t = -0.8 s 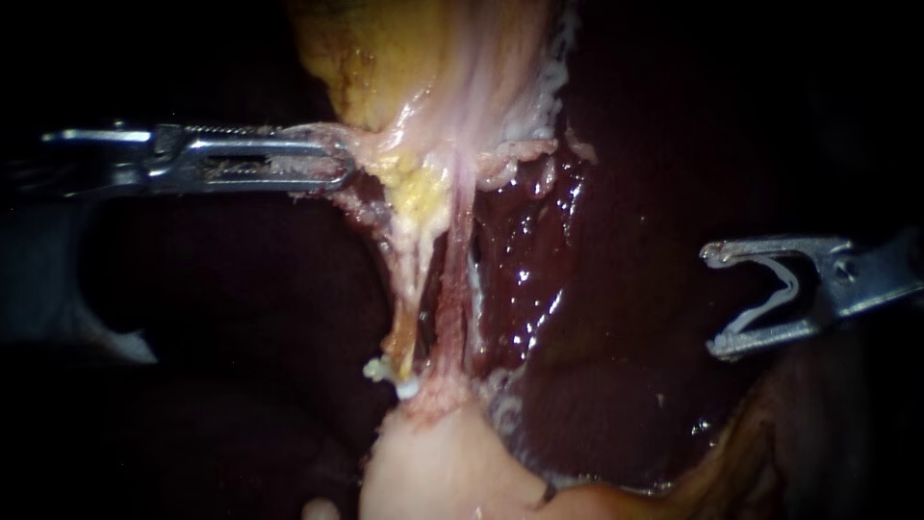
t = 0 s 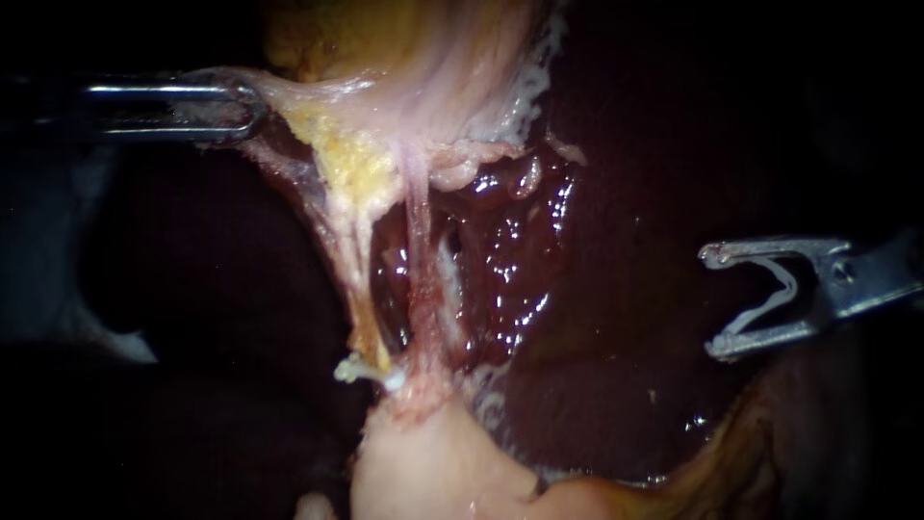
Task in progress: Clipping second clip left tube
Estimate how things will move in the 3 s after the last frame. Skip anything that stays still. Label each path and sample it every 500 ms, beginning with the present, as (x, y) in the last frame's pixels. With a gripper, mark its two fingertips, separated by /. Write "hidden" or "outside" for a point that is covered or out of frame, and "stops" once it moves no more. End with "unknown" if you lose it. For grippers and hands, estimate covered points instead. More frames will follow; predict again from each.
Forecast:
white surgical clip: (761, 296) (630, 319) (499, 342) (431, 346) (385, 348) (348, 379) (329, 417)
yellowish duct with attached clip: (358, 283) (358, 283) (358, 283) (356, 283) (354, 281) (347, 294) (338, 313)
right gripper: (700, 254)/(707, 352) (578, 281)/(576, 372) (455, 308)/(445, 392) (390, 315)/(378, 393) (345, 321)/(333, 396) (303, 352)/(294, 430) (277, 387)/(271, 468)

